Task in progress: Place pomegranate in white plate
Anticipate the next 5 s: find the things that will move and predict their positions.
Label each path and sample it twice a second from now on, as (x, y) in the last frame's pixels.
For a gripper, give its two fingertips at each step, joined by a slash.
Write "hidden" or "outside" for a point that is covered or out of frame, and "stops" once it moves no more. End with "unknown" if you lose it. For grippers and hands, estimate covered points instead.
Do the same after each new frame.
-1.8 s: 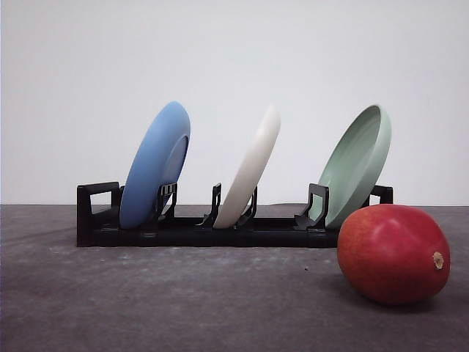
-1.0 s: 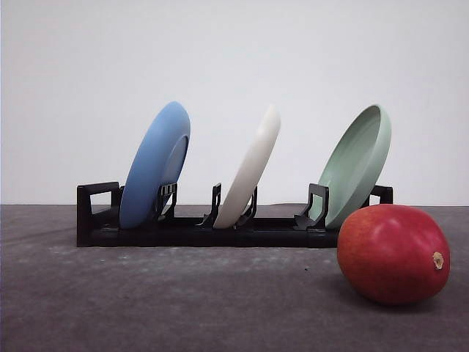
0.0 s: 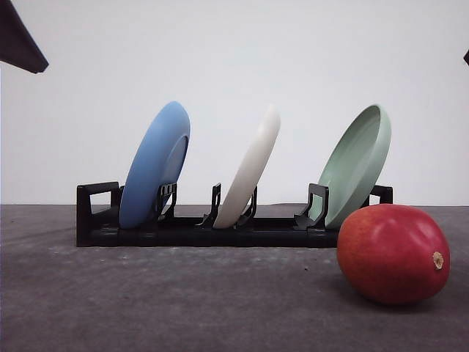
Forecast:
white plate: (248, 167) (248, 167) (248, 167) (248, 167) (248, 167) (248, 166) (245, 159) (244, 131) (241, 80) (204, 28) (178, 112)
robot's left gripper: (48, 70)/(48, 70) (59, 63)/(74, 63) (160, 43)/(179, 36) (235, 106)/(259, 103) (266, 146)/(290, 148) (276, 149)/(280, 149) (276, 135)/(277, 135) (273, 100)/(274, 100) (267, 16)/(268, 16) outside (166, 88)/(166, 88)
robot's right gripper: (462, 60)/(463, 60) (449, 55)/outside (449, 55)/outside (450, 55)/outside (450, 56)/outside (450, 56)/outside (450, 56)/outside (450, 56)/outside (450, 56)/outside (452, 60)/outside (452, 60)/outside

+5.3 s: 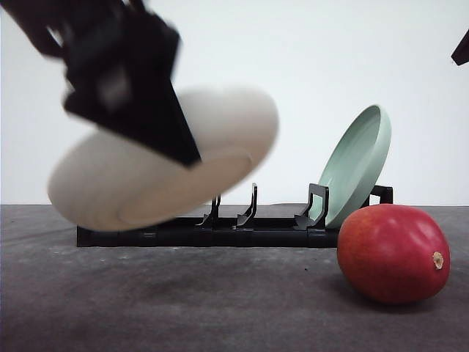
white plate: (163, 158) (190, 227) (194, 282) stops
red pomegranate: (394, 254) (394, 254) (394, 254) (394, 254) (394, 254) (394, 254) (394, 254) (394, 254) (375, 237) (292, 189) (214, 195)
robot's left gripper: (196, 161)/(196, 162) (212, 263)/(213, 269) (202, 249)/(202, 310) (145, 178)/(173, 176) (34, 109)/(61, 97) outside/(5, 81) stops
robot's right gripper: (452, 60)/outside (452, 60)/outside (452, 60)/outside (453, 61)/outside (452, 60)/outside (415, 98)/(446, 118) (344, 175)/(400, 189) (338, 243)/(408, 251) (348, 268)/(406, 274) (234, 180)/(285, 197) (159, 201)/(214, 216)

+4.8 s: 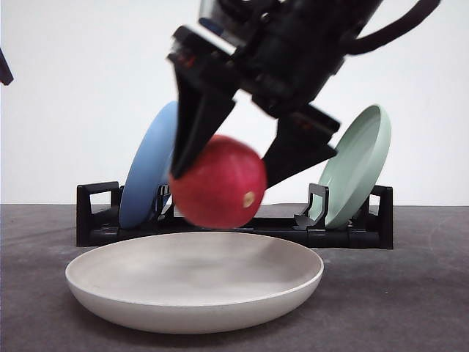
red pomegranate: (218, 183) (207, 220) (208, 243) (199, 243) (200, 242) (200, 243) (199, 242) (198, 242) stops
robot's left gripper: outside/(4, 82) outside/(4, 82) outside/(4, 82) outside/(4, 82) outside/(4, 82) outside/(4, 82) outside outside outside outside outside
robot's right gripper: (174, 178)/(227, 196) (158, 222)/(213, 233) (153, 245)/(218, 254) (159, 162)/(220, 177) (251, 134)/(301, 156) (369, 142)/(422, 162) (423, 171)/(427, 172) stops

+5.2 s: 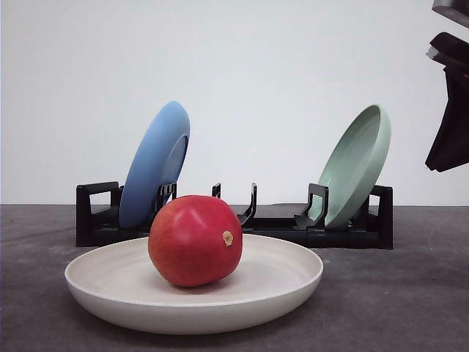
robot's right gripper: (423, 170)/(426, 171) (423, 170)/(426, 171) (430, 169)/(434, 170) outside outside outside stops

